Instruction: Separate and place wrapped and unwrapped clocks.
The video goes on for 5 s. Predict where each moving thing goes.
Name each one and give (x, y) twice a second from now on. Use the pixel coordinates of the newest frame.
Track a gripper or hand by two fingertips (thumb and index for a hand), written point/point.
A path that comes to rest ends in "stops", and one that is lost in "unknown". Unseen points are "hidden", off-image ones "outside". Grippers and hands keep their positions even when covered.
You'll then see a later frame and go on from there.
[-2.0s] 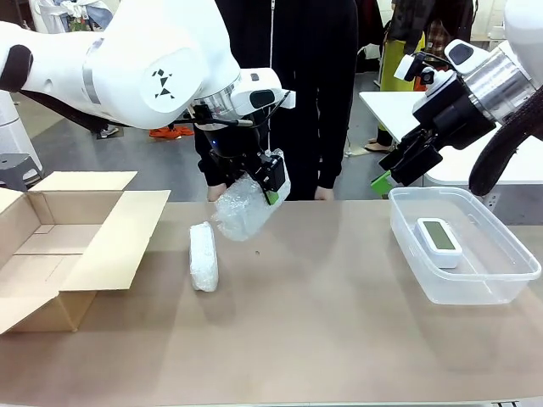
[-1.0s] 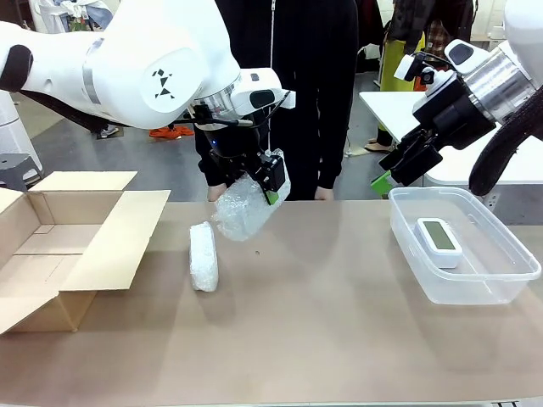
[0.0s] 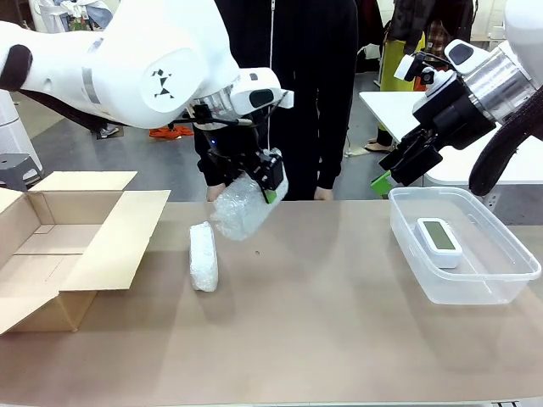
bubble-wrapped clock: (249, 197) (128, 161) (47, 190) (47, 205) (52, 219) (57, 232) (66, 238) (72, 240) stops
robot's left gripper: (272, 198)/(251, 191) (143, 154)/(116, 155) (70, 189)/(45, 188) (69, 197)/(45, 195) (67, 220)/(46, 218) (80, 231)/(51, 228) (82, 229)/(48, 226) (74, 213)/(37, 210) (47, 174)/(4, 172) stops

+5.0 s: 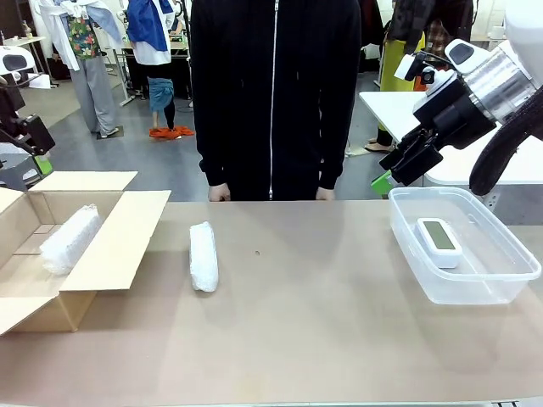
hand on the left: (227, 203)/(220, 208) (228, 203)/(221, 208) (228, 203)/(221, 208) (228, 203)/(221, 208) (228, 203)/(221, 208) (227, 203)/(220, 208) (222, 202)/(216, 207) (208, 201)/(202, 205) (213, 201)/(206, 205) (224, 201)/(217, 205) (223, 201)/(215, 205)
hand on the right: (317, 204)/(324, 209) (317, 204)/(324, 209) (317, 204)/(324, 209) (317, 204)/(324, 209) (317, 204)/(324, 209) (289, 166)/(296, 176) (226, 170)/(227, 197) (222, 169)/(225, 197) (221, 168)/(224, 196) (228, 170)/(229, 198) (228, 170)/(231, 198)
robot's left gripper: (45, 173)/(1, 171) (45, 173)/(1, 171) (49, 172)/(5, 170) (116, 170)/(98, 161) (95, 212)/(91, 188) (94, 209)/(90, 185) (94, 210)/(90, 185) (94, 210)/(90, 185) (94, 210)/(90, 185) (107, 214)/(97, 191) (185, 242)/(146, 234)

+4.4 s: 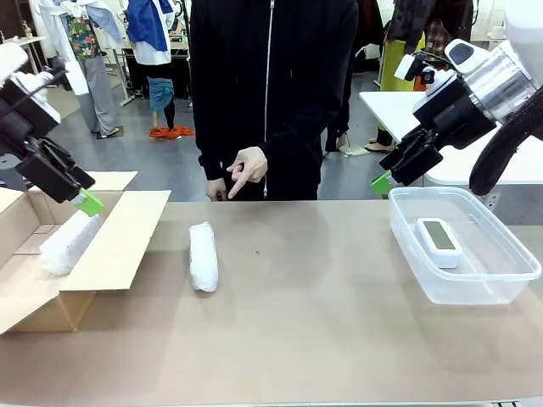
bubble-wrapped clock: (204, 257) (204, 257) (204, 257) (204, 257) (204, 257) (204, 257) (204, 257) (204, 257) (204, 257) (204, 257) (192, 222)
hand on the right: (227, 170)/(229, 198) (228, 170)/(230, 198) (229, 170)/(231, 198) (228, 170)/(232, 198) (228, 171)/(231, 198) (227, 171)/(231, 199) (227, 171)/(231, 199) (228, 170)/(232, 198) (229, 170)/(232, 198) (229, 171)/(232, 199) (266, 107)/(271, 119)
robot's left gripper: (97, 210)/(91, 187) (179, 238)/(144, 227) (191, 232)/(145, 234) (195, 236)/(150, 238) (219, 240)/(178, 249) (216, 240)/(175, 250) (220, 243)/(181, 253) (219, 248)/(184, 258) (211, 252)/(192, 257) (204, 253)/(201, 254) (206, 214)/(181, 218)

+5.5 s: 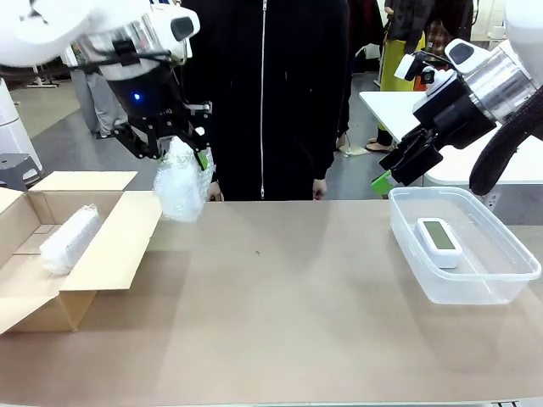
bubble-wrapped clock: (183, 176) (180, 179) (181, 177) (181, 177) (143, 157) (20, 165) (24, 202) (25, 210) (30, 219) (32, 230) (30, 241)
robot's left gripper: (204, 166)/(174, 170) (200, 168)/(170, 171) (201, 166)/(170, 170) (201, 166)/(171, 170) (164, 148)/(134, 154) (36, 163)/(5, 171) (42, 195)/(14, 203) (42, 198)/(14, 204) (43, 216)/(16, 217) (57, 220)/(21, 221) (59, 225)/(17, 226)

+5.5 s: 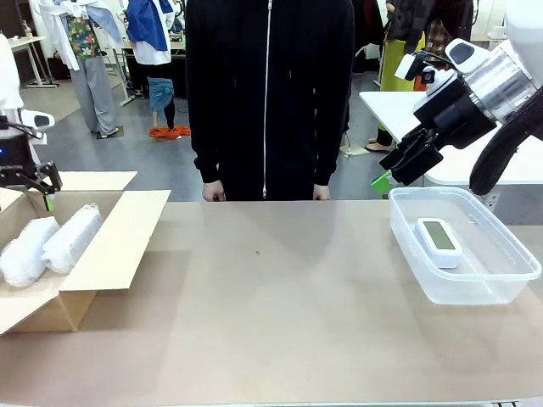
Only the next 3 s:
robot's left gripper: (48, 211)/(0, 214) (37, 184)/outside (38, 176)/outside stops

